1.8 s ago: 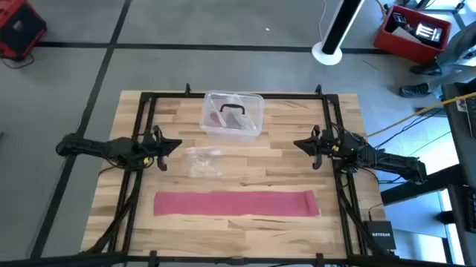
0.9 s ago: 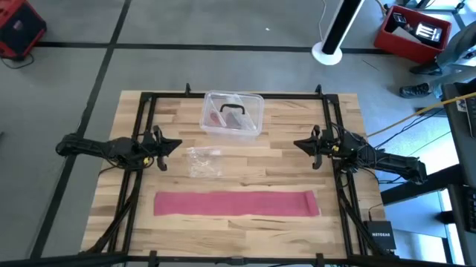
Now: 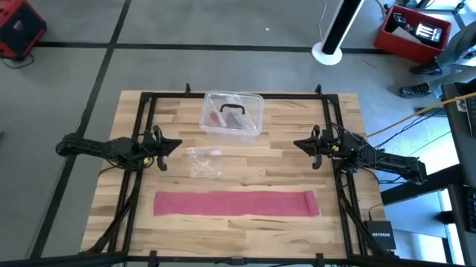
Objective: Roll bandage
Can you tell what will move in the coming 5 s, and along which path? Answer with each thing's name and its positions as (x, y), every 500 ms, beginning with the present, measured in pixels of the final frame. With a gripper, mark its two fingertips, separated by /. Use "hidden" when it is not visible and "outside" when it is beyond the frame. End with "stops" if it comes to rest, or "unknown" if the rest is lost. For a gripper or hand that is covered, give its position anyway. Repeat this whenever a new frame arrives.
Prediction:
robot's left gripper: (183, 142)/(183, 143) (183, 142)/(183, 142) (182, 140)/(182, 140) (185, 138)/(185, 138) (228, 152)/(228, 152) (258, 170)/(258, 170) (274, 176)/(274, 176) (294, 190)/(294, 191) (300, 189)/(300, 197) stops
robot's right gripper: (293, 143)/(293, 143) (293, 143)/(293, 143) (294, 142)/(294, 141) (295, 138)/(295, 138) (296, 146)/(296, 145) (299, 146)/(299, 145) (305, 156)/(305, 156) (321, 183)/(321, 182) (317, 196)/(317, 196) (319, 213)/(320, 206) (308, 208)/(310, 201)

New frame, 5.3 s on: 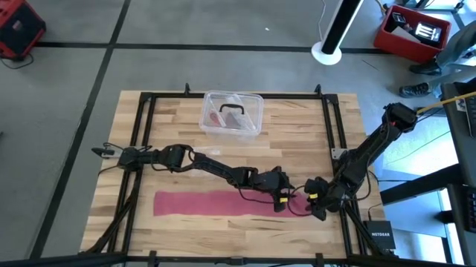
pink bandage: (237, 203) (237, 203) (237, 203) (237, 203) (237, 203) (241, 179) (247, 153) (249, 153) (251, 155) (252, 155) (250, 163)
robot's left gripper: (293, 189)/(294, 196) (292, 192)/(292, 199) (290, 193)/(290, 200) (292, 195)/(292, 198) (294, 193)/(294, 193) (286, 152)/(286, 153) (271, 111)/(271, 111) (272, 123)/(272, 123) (266, 133)/(266, 133) (251, 123)/(251, 124) (260, 138)/(260, 139)
robot's right gripper: (305, 208)/(307, 201) (304, 206)/(305, 199) (301, 202)/(302, 195) (299, 201)/(300, 194) (309, 198)/(309, 189) (315, 168)/(315, 160) (300, 152)/(303, 137) (271, 146)/(271, 135) (265, 140)/(265, 139) (269, 146)/(269, 145) (280, 146)/(280, 133)

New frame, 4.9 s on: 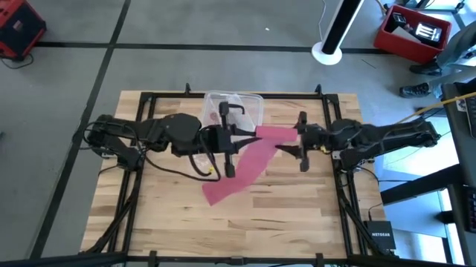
pink bandage: (251, 159) (247, 176) (234, 189) (235, 175) (241, 160) (244, 157) (246, 157) (248, 158) (248, 158) (248, 158) (252, 154)
robot's left gripper: (261, 136)/(261, 136) (257, 163)/(257, 163) (211, 184)/(211, 184) (233, 139)/(233, 139) (247, 130)/(247, 130) (249, 120)/(249, 121) (249, 123)/(249, 124) (252, 127)/(252, 127) (252, 127)/(252, 128) (252, 127)/(252, 128) (248, 117)/(248, 118)
robot's right gripper: (276, 146)/(276, 135) (288, 158)/(288, 147) (281, 163)/(280, 152) (284, 152)/(286, 140) (276, 165)/(278, 151) (267, 166)/(269, 154) (261, 161)/(265, 150) (258, 162)/(262, 151) (244, 162)/(248, 151) (243, 163)/(243, 162) (247, 162)/(247, 162)

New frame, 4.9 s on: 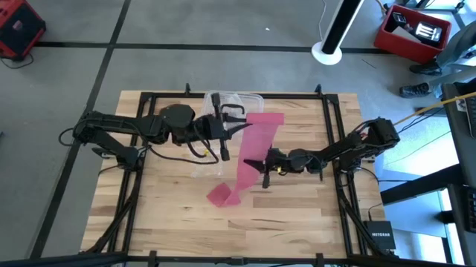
pink bandage: (250, 156) (259, 148) (260, 147) (264, 150) (273, 160) (281, 155) (269, 140) (261, 142) (255, 154) (254, 166) (251, 176)
robot's left gripper: (251, 121)/(251, 122) (245, 99)/(245, 100) (245, 95)/(245, 95) (245, 97)/(245, 97) (246, 114)/(246, 114) (244, 140)/(244, 140) (248, 162)/(248, 162) (249, 184)/(249, 184) (248, 192)/(248, 192) (248, 201)/(248, 202) (248, 200)/(248, 200)
robot's right gripper: (244, 161)/(244, 160) (259, 173)/(259, 173) (257, 176)/(257, 176) (260, 185)/(260, 185) (270, 182)/(270, 182) (282, 138)/(282, 138) (271, 98)/(271, 98) (250, 80)/(250, 80) (236, 121)/(239, 115) (235, 148)/(240, 134) (248, 159)/(251, 146)

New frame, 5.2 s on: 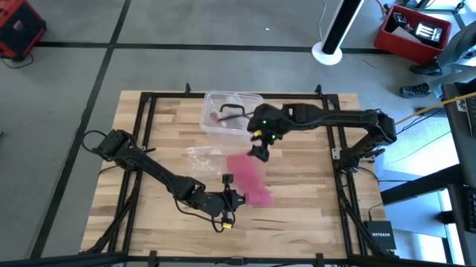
pink bandage: (249, 180) (250, 190) (252, 187) (254, 186) (255, 186) (256, 182) (257, 182) (256, 183) (255, 185) (254, 174) (254, 162)
robot's left gripper: (247, 200)/(247, 200) (248, 199)/(248, 200) (250, 194)/(250, 195) (250, 193)/(250, 194) (248, 192)/(248, 192) (249, 183)/(249, 184) (250, 183)/(250, 184) (246, 192)/(246, 193) (244, 206)/(244, 207) (238, 178)/(238, 179) (241, 153)/(241, 154)
robot's right gripper: (247, 154)/(251, 140) (265, 148)/(264, 130) (284, 169)/(280, 151) (275, 188)/(270, 171) (271, 194)/(264, 175) (265, 193)/(261, 176) (260, 181)/(259, 179) (261, 152)/(261, 151) (265, 130)/(266, 126) (280, 143)/(282, 128) (268, 163)/(269, 146)

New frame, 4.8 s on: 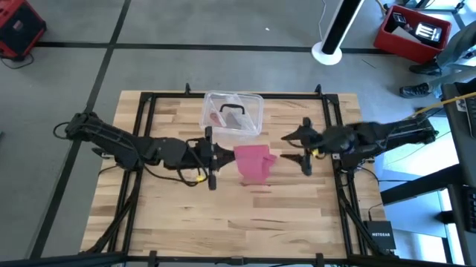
pink bandage: (254, 162) (254, 161) (252, 155) (248, 147) (246, 149) (244, 150) (244, 151) (244, 153) (245, 150) (247, 156) (250, 165)
robot's left gripper: (240, 156)/(240, 157) (241, 154)/(241, 155) (239, 152)/(239, 153) (226, 128)/(227, 129) (230, 143)/(230, 144) (231, 143)/(231, 144) (231, 143)/(231, 144) (230, 146)/(231, 147) (228, 134)/(229, 135) (227, 125)/(227, 125) (227, 124)/(227, 124)
robot's right gripper: (279, 155)/(280, 139) (255, 165)/(256, 150) (250, 159)/(250, 158) (251, 167)/(251, 167) (250, 165)/(251, 164) (254, 169)/(255, 156) (244, 166)/(247, 154) (237, 160)/(237, 159) (248, 182)/(248, 182) (252, 197)/(252, 197) (258, 207)/(258, 207)

